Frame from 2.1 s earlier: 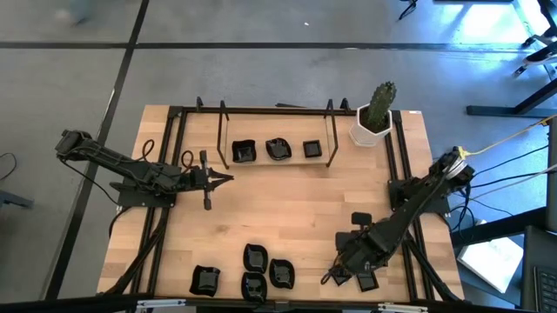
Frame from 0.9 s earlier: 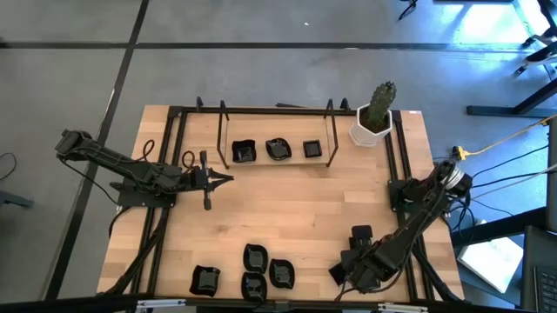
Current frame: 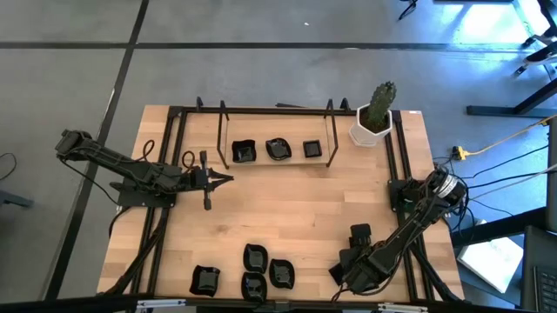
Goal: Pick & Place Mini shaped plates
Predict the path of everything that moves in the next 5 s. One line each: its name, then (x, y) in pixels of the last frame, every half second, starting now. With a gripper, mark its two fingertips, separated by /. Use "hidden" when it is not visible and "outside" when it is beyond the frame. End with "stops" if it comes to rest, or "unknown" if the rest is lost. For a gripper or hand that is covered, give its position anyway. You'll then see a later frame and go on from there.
small black square dish: (358, 242) (355, 240) (350, 235) (323, 205) (302, 162) (305, 149) hidden hidden (314, 147) (316, 149) hidden
robot's right gripper: (359, 258)/(357, 246) (359, 249)/(359, 248) (358, 247)/(358, 246) (325, 213)/(325, 213) (307, 166)/(307, 166) (311, 152)/(311, 152) (313, 148)/(313, 148) (314, 148)/(314, 148) (315, 153)/(315, 152) (319, 157)/(319, 151) (313, 150)/(314, 143)

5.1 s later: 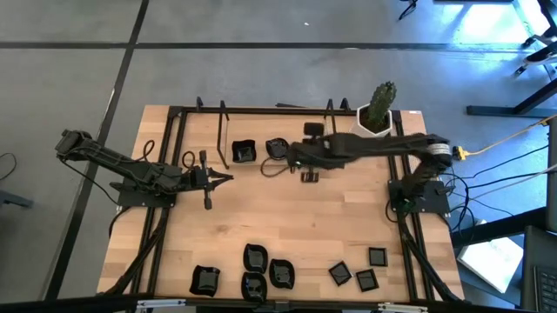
robot's left gripper: (233, 177)/(233, 177) (233, 177)/(233, 177) (233, 177)/(233, 177) (233, 173)/(233, 173) (230, 208)/(230, 208) (202, 241)/(202, 246) (213, 253)/(211, 265) (210, 266)/(208, 279) stops
robot's right gripper: (303, 151)/(304, 145) (333, 160)/(333, 160) (340, 190)/(339, 189) (339, 195)/(339, 194) stops

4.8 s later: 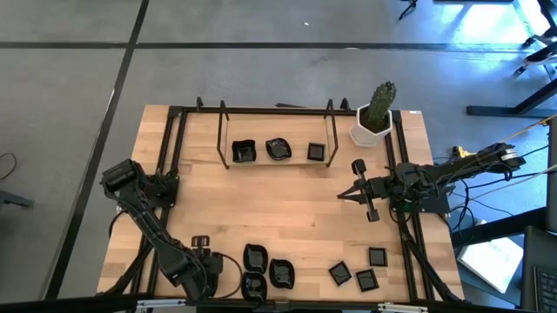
black wavy rectangular dish: (205, 281) (205, 281) (205, 281) (210, 268) (236, 223) (246, 179) (246, 160) (246, 154) stops
robot's left gripper: (209, 262)/(208, 274) (207, 263)/(206, 274) (207, 266)/(206, 270) (207, 258)/(207, 258) (232, 210)/(232, 210) (245, 162)/(245, 162) (246, 147)/(246, 148) (241, 144)/(241, 144) (241, 142)/(241, 144) (239, 133)/(239, 141) (246, 153)/(245, 160)

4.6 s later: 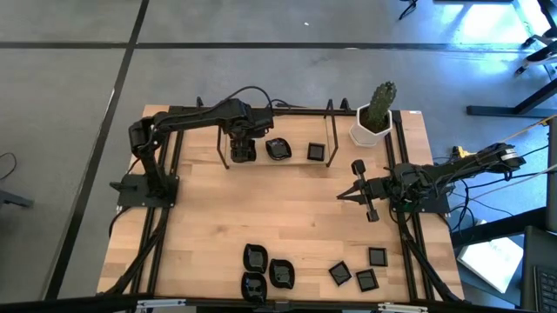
black leaf-shaped dish: (255, 258) (255, 258) (255, 258) (255, 258) (255, 258) (255, 259) (254, 260) (259, 242) (274, 191) (281, 152) (280, 151)
robot's left gripper: (239, 133)/(239, 141) (252, 161)/(251, 167) (250, 212)/(250, 212) (260, 248)/(260, 249) (263, 240)/(261, 245) (262, 245)/(256, 255) (261, 246)/(256, 253) (258, 242)/(257, 242) (278, 168)/(278, 168) (277, 142)/(277, 142) (278, 139)/(279, 140)

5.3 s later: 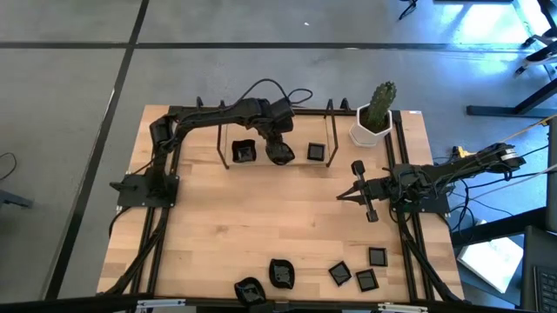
robot's left gripper: (278, 139)/(279, 141) (275, 139)/(275, 143) (252, 152)/(252, 152) (233, 162)/(233, 162) stops
robot's right gripper: (337, 198)/(337, 197) (337, 198)/(337, 198) (337, 198)/(337, 198) (337, 198)/(337, 197) (334, 214)/(334, 214) (335, 255)/(333, 252) (339, 269)/(333, 259) stops

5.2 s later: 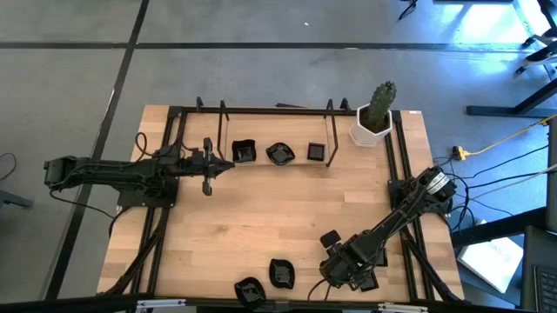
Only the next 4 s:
small black square dish: hidden hidden hidden (311, 201) (311, 147) (315, 149) (319, 149) stops
robot's right gripper: (338, 271)/(333, 262) (337, 269)/(336, 267) (329, 258)/(329, 258) (312, 197)/(312, 196) (314, 141)/(314, 141) (318, 143)/(318, 142) (322, 142)/(322, 141) (326, 143)/(326, 142) (323, 141)/(323, 138)

